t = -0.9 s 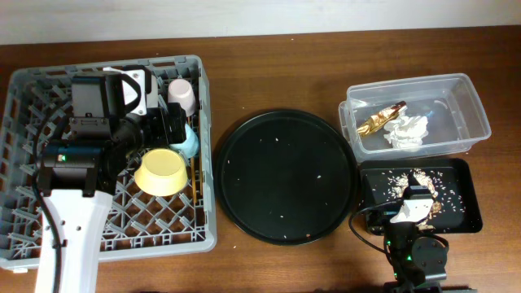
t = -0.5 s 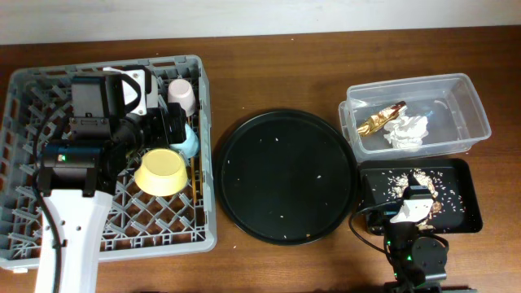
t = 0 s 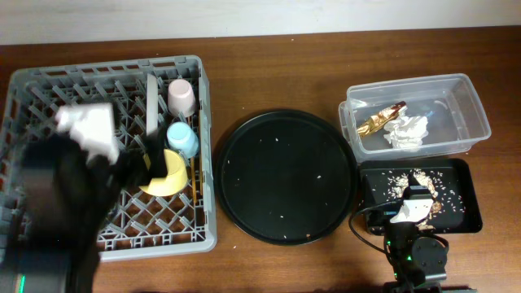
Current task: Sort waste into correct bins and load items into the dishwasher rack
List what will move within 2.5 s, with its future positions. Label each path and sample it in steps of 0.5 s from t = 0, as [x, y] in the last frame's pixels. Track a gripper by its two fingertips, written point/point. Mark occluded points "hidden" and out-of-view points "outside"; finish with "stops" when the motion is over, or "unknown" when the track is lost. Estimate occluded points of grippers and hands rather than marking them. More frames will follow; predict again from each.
robot's left gripper: [106, 136]/[160, 132] [101, 206]/[151, 198] [114, 174]/[164, 175] [125, 190]/[168, 183] stops

